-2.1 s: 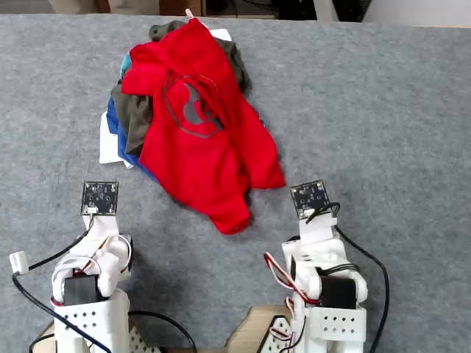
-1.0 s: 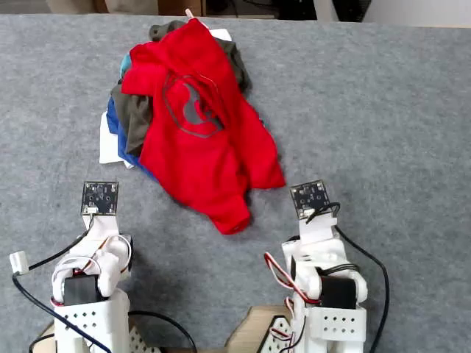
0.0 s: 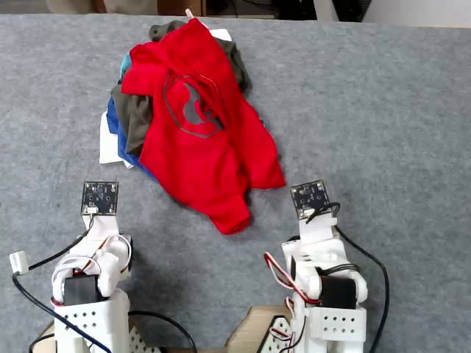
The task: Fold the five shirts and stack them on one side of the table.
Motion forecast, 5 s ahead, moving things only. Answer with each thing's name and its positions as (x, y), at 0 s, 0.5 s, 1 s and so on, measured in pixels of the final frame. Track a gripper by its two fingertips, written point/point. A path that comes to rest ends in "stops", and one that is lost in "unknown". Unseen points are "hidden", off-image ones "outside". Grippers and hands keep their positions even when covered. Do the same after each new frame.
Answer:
left gripper: (107, 235)/(115, 235) (107, 235)/(115, 235) (107, 235)/(115, 235) (107, 235)/(115, 235) (107, 235)/(115, 235) (107, 235)/(115, 235) (107, 235)/(115, 235) (107, 235)/(114, 235) (107, 235)/(119, 234) (107, 226)/(127, 224) (103, 206)/(124, 203)

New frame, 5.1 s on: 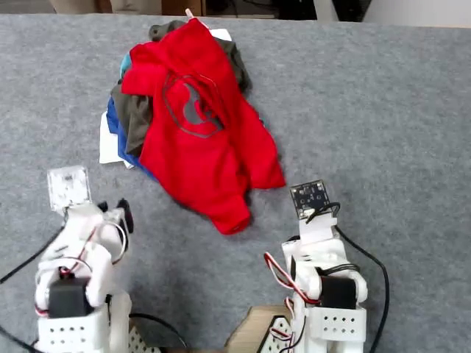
left gripper: (102, 202)/(123, 199) (78, 159)/(102, 157) (90, 148)/(115, 145) (103, 137)/(129, 133) (108, 132)/(136, 128) (112, 126)/(140, 121) (118, 114)/(145, 109) (123, 103)/(150, 97) (125, 95)/(146, 90) (127, 87)/(140, 84) (128, 79)/(135, 78)

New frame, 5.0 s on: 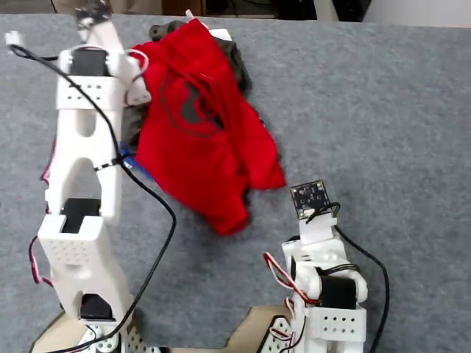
red shirt: (200, 129) (200, 129) (200, 130) (194, 129) (175, 123) (124, 122) (72, 136) (62, 156) (66, 178) (69, 189) (72, 191)
left gripper: (128, 79)/(135, 78) (93, 72)/(110, 67) (117, 86)/(132, 82) (131, 93)/(138, 91) (95, 77)/(102, 75) (31, 71)/(35, 68) (0, 79)/(1, 75) (4, 102)/(6, 97) (11, 129)/(15, 124) (18, 142)/(24, 138) (33, 142)/(38, 138)

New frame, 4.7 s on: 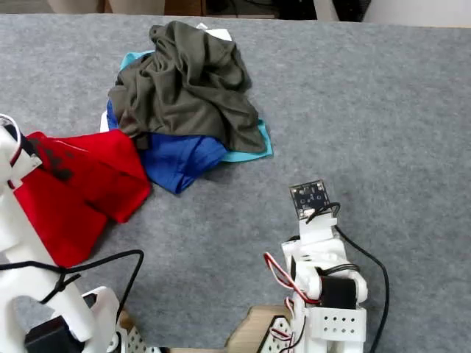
red shirt: (71, 191) (72, 191) (72, 191) (72, 191) (73, 191) (77, 191) (130, 194) (189, 193) (196, 205) stops
royal blue shirt: (166, 144) (166, 144) (166, 144) (166, 144) (166, 144) (166, 144) (166, 144) (168, 138) stops
left gripper: (21, 144)/(27, 140) (40, 141)/(46, 137) (44, 150)/(51, 146) (46, 157)/(54, 152) (48, 155)/(57, 150) (61, 143)/(68, 138) (129, 129)/(136, 126) (184, 125)/(192, 125) (177, 133)/(204, 135) (129, 109)/(162, 94) (121, 102)/(151, 89)
right gripper: (306, 235)/(313, 234) (306, 235)/(313, 234) (306, 235)/(313, 234) (306, 235)/(313, 234) (306, 235)/(313, 234) (306, 235)/(313, 234) (305, 235)/(312, 234) (300, 236)/(309, 234) (321, 202)/(354, 196) (288, 146)/(325, 128) (232, 170)/(257, 157)

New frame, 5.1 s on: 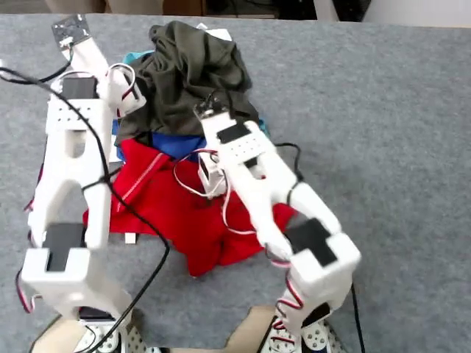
red shirt: (193, 206) (213, 199) (234, 191) (254, 184) stops
olive green shirt: (184, 92) (156, 96) (129, 101) (101, 105) (63, 118) (57, 119) stops
royal blue shirt: (168, 135) (135, 146) (103, 157) (71, 168) (37, 181) (32, 185) stops
turquoise shirt: (185, 107) (185, 107) (184, 106) (183, 106) (183, 106) (183, 106) (178, 107) (109, 106) (56, 119) (50, 117) (52, 115)
left gripper: (122, 101)/(151, 90) (86, 108)/(107, 99) (50, 115)/(63, 108) (13, 122)/(19, 118) (6, 90)/(35, 71) (177, 90)/(209, 90) (167, 96)/(175, 96) (62, 94)/(67, 91) (10, 114)/(11, 108) (61, 82)/(87, 73) (127, 109)/(158, 103)
right gripper: (221, 179)/(243, 168) (250, 166)/(267, 159) (278, 154)/(290, 150) (307, 141)/(314, 141) stops

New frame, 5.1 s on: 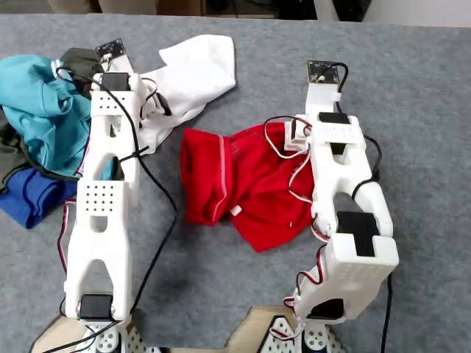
red shirt: (254, 184) (254, 184) (254, 184) (254, 184) (255, 184) (256, 184) (256, 185) (255, 187) (244, 193) (225, 211) (219, 228)
turquoise shirt: (52, 115) (48, 115) (37, 118) (28, 121) stops
white shirt: (168, 94) (138, 101) (70, 114) (38, 124) (40, 124) stops
left gripper: (140, 118)/(170, 113) (89, 102)/(97, 99) (27, 87)/(34, 83) outside outside outside outside outside (174, 182)/(183, 185) (147, 194)/(154, 196) (137, 219)/(144, 222)
right gripper: (307, 140)/(314, 140) (307, 140)/(314, 140) (307, 140)/(314, 140) (309, 142)/(319, 140) (315, 148)/(329, 142) (320, 154)/(340, 143) (316, 164)/(337, 153) (306, 176)/(325, 167) (303, 195)/(316, 188) (310, 217)/(317, 213) (316, 225)/(323, 220)

